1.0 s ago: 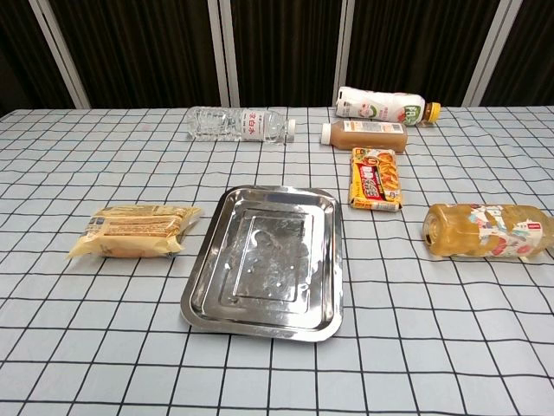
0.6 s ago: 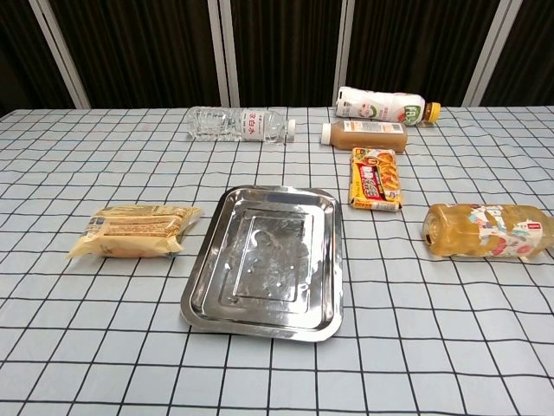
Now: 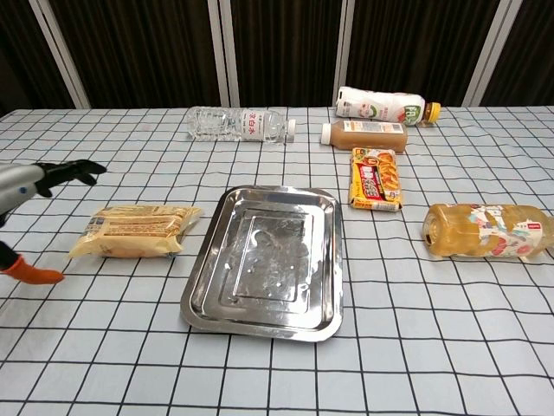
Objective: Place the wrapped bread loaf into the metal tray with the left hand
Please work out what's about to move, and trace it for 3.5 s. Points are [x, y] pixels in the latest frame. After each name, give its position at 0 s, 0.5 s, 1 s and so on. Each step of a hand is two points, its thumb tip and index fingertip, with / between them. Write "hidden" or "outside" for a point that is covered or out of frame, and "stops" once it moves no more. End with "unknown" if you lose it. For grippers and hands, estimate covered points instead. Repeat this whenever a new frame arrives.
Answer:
wrapped bread loaf: [136, 231] [136, 231] [126, 237] [138, 223] [186, 198] [284, 237] [286, 266] [286, 266]
left robot hand: [62, 277]/[106, 170] [128, 263]/[168, 175] [135, 253]/[172, 175] [148, 235]/[182, 162] [193, 209]/[230, 132] [266, 246]/[309, 167] [217, 264]/[287, 157] outside

